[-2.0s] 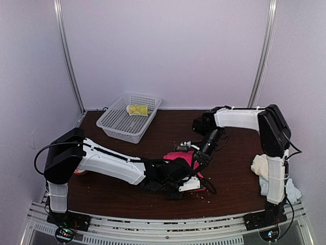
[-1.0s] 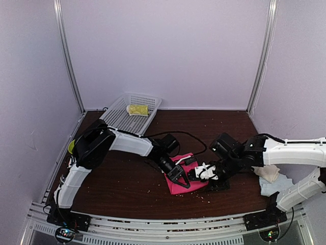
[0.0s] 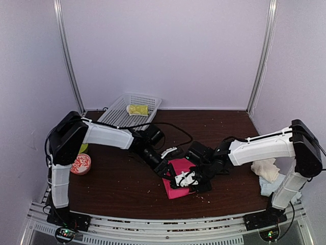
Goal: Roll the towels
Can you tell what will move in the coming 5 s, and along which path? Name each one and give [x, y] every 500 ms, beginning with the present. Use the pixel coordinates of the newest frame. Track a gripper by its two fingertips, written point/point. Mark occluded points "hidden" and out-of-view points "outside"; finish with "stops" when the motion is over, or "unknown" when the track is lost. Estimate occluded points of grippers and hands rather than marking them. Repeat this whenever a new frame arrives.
pink towel: [181, 178] [181, 184] [182, 187] [182, 186] [183, 184] [182, 183] [183, 184] [183, 185] [178, 192] stops
robot's left gripper: [173, 178]/[177, 181] [152, 145]/[159, 157] [181, 180]/[182, 198] [181, 190]/[181, 199] [183, 193]/[183, 197] [181, 189]/[182, 190] [181, 190]/[182, 191] [181, 190]/[182, 191] [166, 171]/[170, 175] [142, 127]/[152, 145] [175, 183]/[176, 201]
robot's right gripper: [190, 192]/[189, 189] [189, 197]/[188, 195] [188, 194]/[188, 194] [188, 194]/[188, 193] [190, 161]/[189, 156] [211, 140]/[209, 128] [202, 198]/[198, 184] [193, 196]/[190, 182] [187, 198]/[185, 192] [184, 196]/[183, 193] [183, 194]/[183, 193]

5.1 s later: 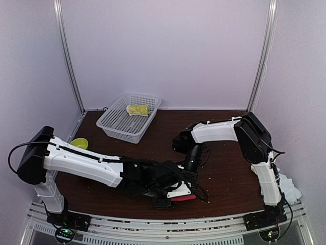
pink towel: [176, 192] [176, 192] [176, 192] [177, 192] [178, 187] [181, 187] [180, 187] [178, 187] [173, 187] stops
robot's left gripper: [173, 186]/[174, 203] [173, 188]/[173, 201] [178, 186]/[179, 200] [179, 191]/[180, 197] [179, 186]/[180, 189] [182, 186]/[182, 188] [182, 185]/[182, 187] [178, 183]/[180, 187] [147, 156]/[154, 167] [167, 163]/[170, 181] [172, 184]/[172, 200]
robot's right gripper: [183, 194]/[183, 193] [183, 194]/[183, 193] [183, 194]/[183, 193] [186, 190]/[185, 187] [201, 144]/[200, 136] [199, 190]/[197, 179] [192, 197]/[189, 179] [186, 190]/[185, 182] [181, 191]/[179, 184] [180, 187]/[179, 183] [180, 188]/[179, 184]

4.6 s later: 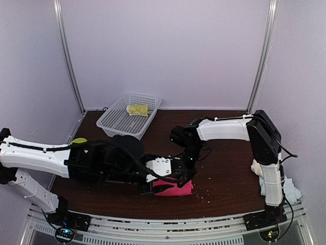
pink towel: [173, 187] [173, 188] [173, 188] [173, 188] [174, 188] [165, 134] [138, 111] [133, 109] [134, 111] [133, 113] [134, 114]
robot's left gripper: [170, 167]/[172, 185] [172, 184]/[172, 200] [169, 176]/[171, 193] [172, 181]/[173, 194] [173, 182]/[173, 190] [159, 134]/[160, 143] [124, 100]/[126, 106] [130, 109]/[131, 114] [131, 110]/[132, 115] [133, 111]/[133, 116] [134, 111]/[135, 121]
robot's right gripper: [179, 187]/[179, 183] [180, 188]/[179, 184] [180, 188]/[179, 184] [180, 188]/[179, 185] [189, 176]/[186, 169] [217, 145]/[218, 138] [217, 151]/[218, 146] [216, 156]/[217, 152] [215, 157]/[216, 153] stops

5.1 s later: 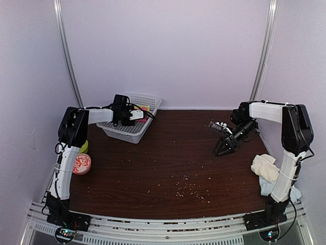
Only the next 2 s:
robot's left gripper: [134, 111]/[135, 122] [135, 111]/[136, 124] [135, 110]/[135, 126] [132, 106]/[133, 123] [122, 70]/[133, 85]
robot's right gripper: [217, 156]/[214, 153] [217, 156]/[214, 153] [216, 155]/[214, 152] [216, 153]/[214, 150] [219, 108]/[226, 102]

